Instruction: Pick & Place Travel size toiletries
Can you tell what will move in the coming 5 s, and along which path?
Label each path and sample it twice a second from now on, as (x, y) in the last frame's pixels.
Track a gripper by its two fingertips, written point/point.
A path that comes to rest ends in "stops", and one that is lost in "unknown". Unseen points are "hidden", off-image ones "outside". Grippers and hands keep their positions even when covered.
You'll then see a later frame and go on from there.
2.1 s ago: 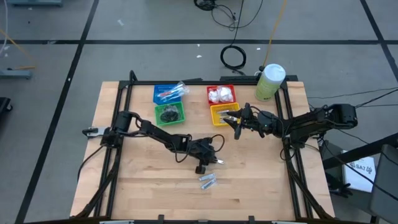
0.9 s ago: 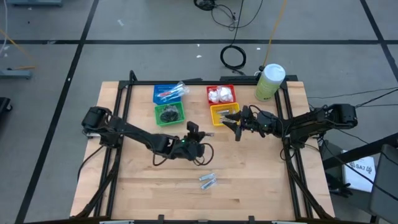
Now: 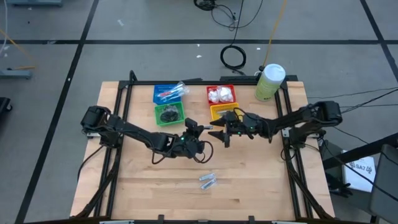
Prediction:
small silver toiletry tube: (206, 128) (206, 127) (206, 128) (206, 129) (217, 120) (222, 117) (225, 118) stops
robot's left gripper: (204, 126)/(204, 127) (204, 126)/(204, 127) (204, 126)/(204, 127) (207, 131)/(208, 138) (199, 132)/(200, 145) (177, 119)/(181, 130) (175, 119)/(179, 129) (178, 121)/(182, 131) (194, 144)/(195, 156) (203, 160)/(201, 172) (203, 168)/(203, 180)
robot's right gripper: (208, 131)/(210, 122) (206, 130)/(207, 124) (207, 128)/(207, 125) (207, 128)/(207, 127) (214, 121)/(214, 120) (230, 113)/(230, 112) stops

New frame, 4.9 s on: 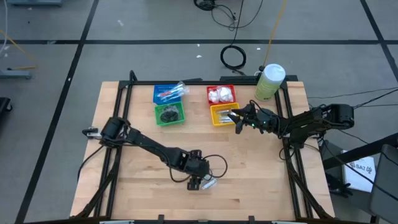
small silver toiletry tube: (207, 177) (207, 175) (207, 175) (208, 176) (210, 174) (211, 167) stops
robot's left gripper: (204, 167)/(203, 179) (195, 153)/(196, 164) (197, 158)/(198, 170) (204, 167)/(204, 180) (203, 162)/(202, 173) (205, 151)/(204, 163) (212, 156)/(213, 167) (220, 161)/(215, 172) (216, 164)/(211, 174) (213, 161)/(209, 171) (209, 163)/(206, 174)

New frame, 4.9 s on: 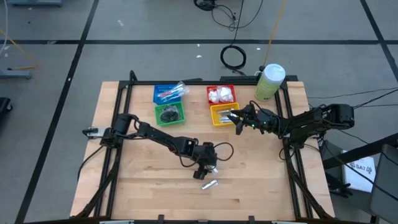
small silver toiletry tube: (211, 169) (214, 167) hidden hidden (210, 126) (210, 127) (210, 127) (210, 128) (215, 124) (222, 118) (224, 118)
robot's left gripper: (209, 163)/(206, 174) (211, 164)/(209, 170) (211, 163)/(211, 164) (208, 129)/(208, 130) (209, 124)/(209, 126) (210, 126)/(210, 127) (211, 126)/(211, 128) (216, 138)/(217, 146) (190, 133)/(192, 143) (174, 130)/(176, 137) (174, 129)/(176, 137)
robot's right gripper: (227, 115)/(230, 111) (227, 115)/(230, 111) (227, 115)/(230, 111) (223, 120)/(225, 116) (214, 128)/(215, 121) (209, 129)/(209, 124) (209, 128)/(209, 128) (209, 129)/(209, 128) (212, 125)/(213, 124) (223, 117)/(223, 117) (226, 112)/(228, 110)

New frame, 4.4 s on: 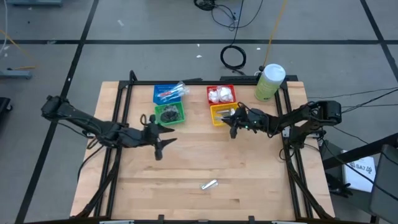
small silver toiletry tube: (209, 184) (209, 184) (209, 184) (209, 184) (209, 184) (209, 184) hidden hidden hidden (202, 161) (203, 132)
robot's left gripper: (176, 130)/(178, 138) (174, 129)/(176, 137) (174, 130)/(176, 137) (185, 149)/(186, 156) (196, 168)/(196, 176) (206, 177)/(208, 189) (204, 173)/(206, 185) (203, 167)/(203, 178) (204, 173)/(204, 177) (201, 152)/(201, 153) (197, 125)/(197, 126)
robot's right gripper: (221, 118)/(222, 118) (226, 113)/(227, 112) (223, 114)/(227, 109) (219, 119)/(222, 113) (219, 119)/(222, 113) (219, 120)/(222, 113) (219, 120)/(222, 113) (219, 120)/(222, 114) (219, 120)/(221, 114) (219, 123)/(221, 116) (212, 131)/(213, 123)

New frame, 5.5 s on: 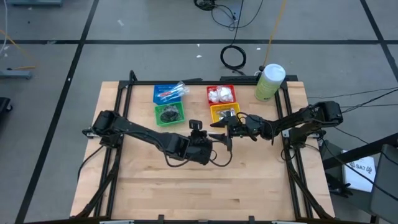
small silver toiletry tube: (208, 133) (210, 133) (210, 133) hidden hidden (227, 111) (226, 112) (225, 114) stops
robot's left gripper: (206, 131)/(206, 132) (208, 132)/(208, 133) (209, 133)/(209, 134) (210, 133)/(212, 146) (185, 134)/(185, 152) (168, 126)/(169, 143) (168, 127)/(169, 142) (157, 125)/(156, 141) (149, 121)/(150, 137) (152, 125)/(152, 140) (151, 120)/(153, 134)
robot's right gripper: (209, 134)/(210, 125) (209, 134)/(210, 127) (209, 132)/(209, 132) (210, 131)/(210, 131) (218, 118)/(218, 118) (227, 111)/(228, 109) (225, 109)/(229, 105) (232, 125)/(229, 119) (253, 123)/(250, 116) (249, 127)/(246, 120) (249, 120)/(249, 113)

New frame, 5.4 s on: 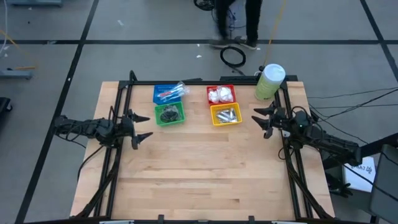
robot's left gripper: (151, 119)/(154, 133) (155, 123)/(155, 138) stops

